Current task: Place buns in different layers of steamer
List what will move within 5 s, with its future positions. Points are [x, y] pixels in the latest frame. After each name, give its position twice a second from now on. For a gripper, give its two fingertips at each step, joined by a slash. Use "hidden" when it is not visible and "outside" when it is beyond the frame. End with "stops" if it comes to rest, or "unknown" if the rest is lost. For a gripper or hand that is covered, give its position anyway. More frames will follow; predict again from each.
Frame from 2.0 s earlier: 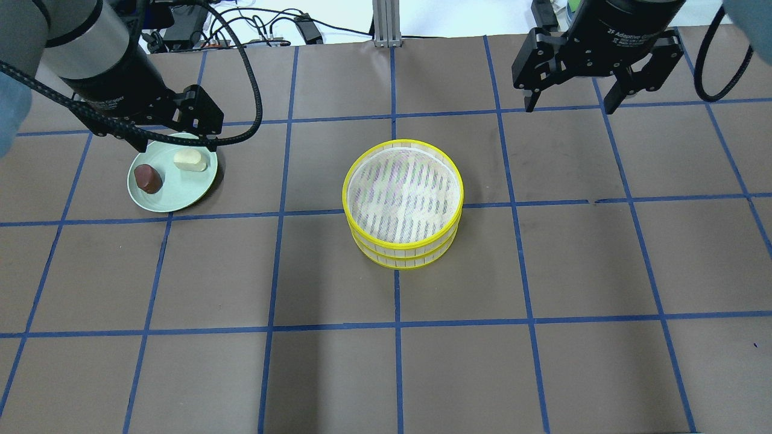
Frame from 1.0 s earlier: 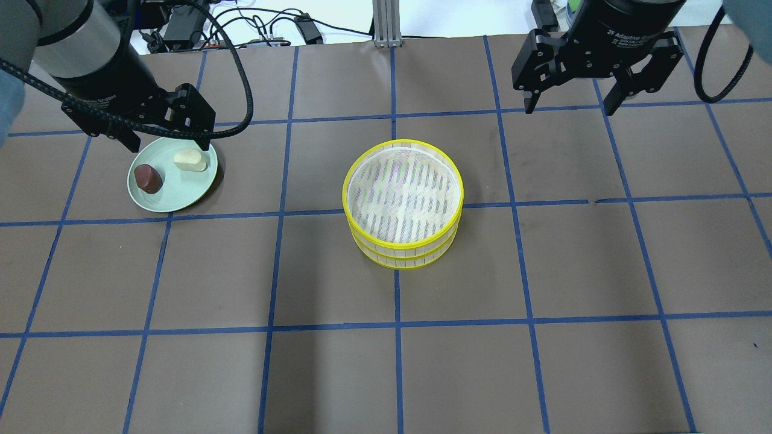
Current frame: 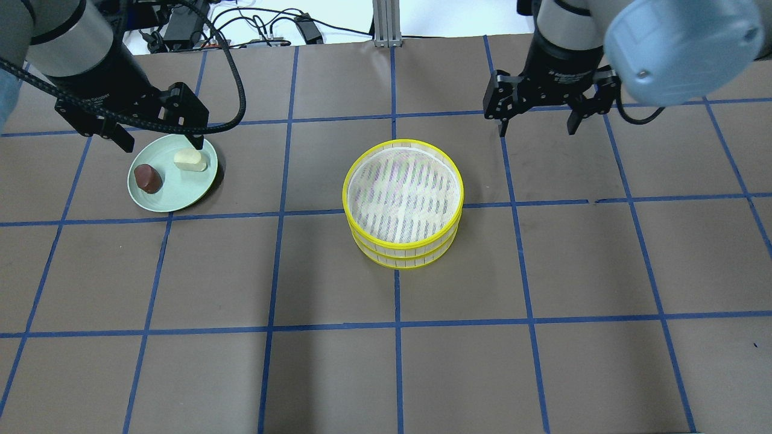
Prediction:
yellow-rimmed steamer tray: [403, 199] [403, 199] [403, 199] [403, 199] [403, 197] [403, 194] [443, 182] [486, 168] [517, 161] [525, 164] [530, 165]
white bun: [189, 159] [189, 159] [189, 159] [189, 159] [189, 159] [189, 159] [189, 159] [189, 158] [185, 155] [178, 141] [214, 121]
robot's left gripper: [135, 148]/[198, 145] [104, 143]/[163, 138] [128, 134]/[177, 137] [135, 143]/[174, 158] [152, 147]/[182, 166] [170, 140]/[193, 163] [170, 145]/[190, 169] [173, 147]/[191, 169] [178, 151]/[184, 159] [170, 141]/[172, 143] [197, 121]/[198, 122]
robot's right gripper: [503, 132]/[567, 130] [454, 168]/[504, 166] [445, 184]/[486, 184] [452, 190]/[479, 190] [461, 192]/[469, 192] [464, 190]/[468, 190] [492, 174]/[497, 174] [562, 161]/[567, 161] [604, 154]/[610, 154] [608, 154]/[615, 153] [612, 155]/[618, 154]

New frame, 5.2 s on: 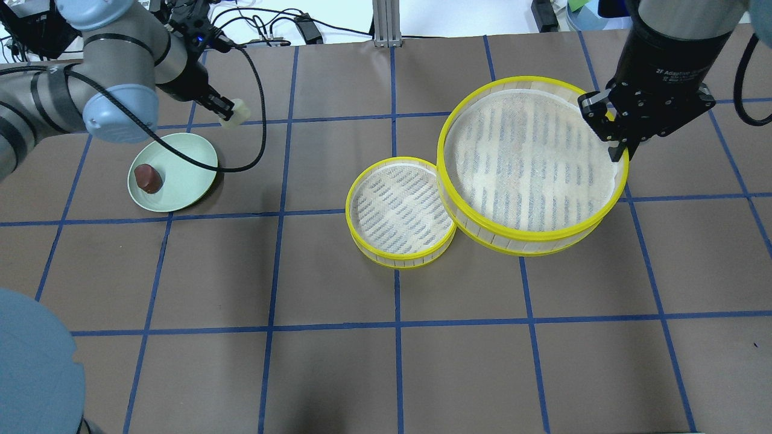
yellow-rimmed steamer tray: [532, 165] [535, 167] [536, 168] [536, 168] [536, 168] [536, 168] [531, 164] [493, 159] [426, 166] [404, 177] [401, 185]
white bun: [236, 113] [311, 122] [352, 136] [369, 154] [387, 173] [399, 180] [402, 178] [402, 178] hidden hidden hidden
robot's left gripper: [226, 115]/[228, 117] [308, 120]/[310, 121] [356, 141]/[358, 142] [383, 170]/[387, 171] [376, 167]/[396, 175] [351, 154]/[391, 169] [318, 146]/[359, 161] [230, 134]/[273, 141] [165, 139]/[210, 139] [136, 151]/[182, 149] [118, 163]/[164, 156]
robot's right gripper: [615, 156]/[622, 156] [619, 159]/[626, 159] [620, 159]/[626, 159] [619, 159]/[626, 159] [619, 159]/[625, 159] [619, 159]/[625, 158] [618, 157]/[624, 157] [574, 150]/[579, 149] [491, 156]/[496, 156] [465, 167]/[469, 166] [464, 177]/[468, 176]

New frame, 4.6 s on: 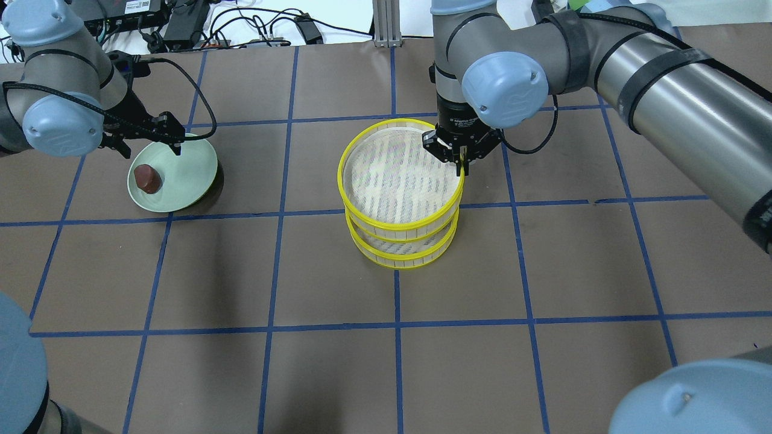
yellow-rimmed steamer tray: [401, 180] [401, 187] [401, 193] stops
brown bun: [147, 178] [147, 178] [147, 178] [147, 178] [147, 178] [148, 179] [150, 174] [170, 147] [219, 125] [293, 146] [366, 167]
robot's left gripper: [132, 155]/[178, 152] [112, 166]/[157, 158] [109, 176]/[153, 165] [121, 181]/[160, 170] [130, 183]/[160, 174] [133, 180]/[159, 173] [147, 174]/[151, 173] [159, 145]/[163, 144] [216, 115]/[219, 115] [312, 126]/[316, 126] [369, 161]/[374, 161]
robot's right gripper: [464, 169]/[468, 169] [463, 178]/[467, 178] [460, 182]/[464, 182] [463, 186]/[467, 185] [463, 190]/[467, 190] [449, 177]/[486, 173] [468, 161]/[529, 154] [503, 141]/[575, 138] [522, 112]/[594, 114] stops

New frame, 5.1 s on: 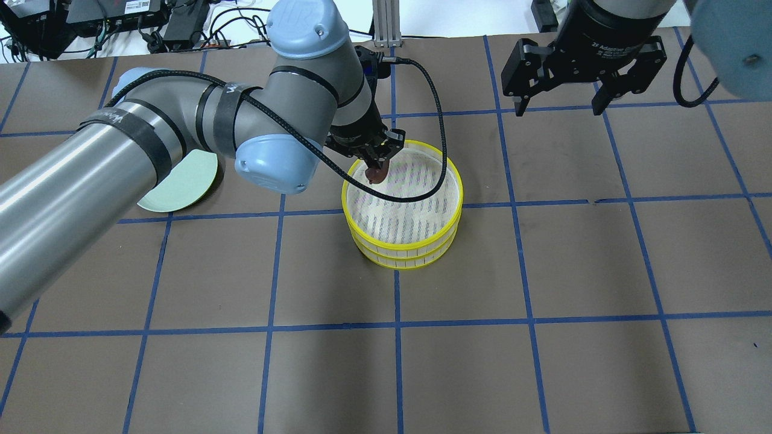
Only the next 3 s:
brown bun: [376, 170] [369, 185] [361, 200] stops
robot's left gripper: [373, 163]/[378, 163] [367, 163]/[406, 165] [350, 150]/[400, 153] [266, 105]/[321, 106] [168, 104]/[231, 104] [148, 118]/[215, 116] [144, 114]/[211, 112]

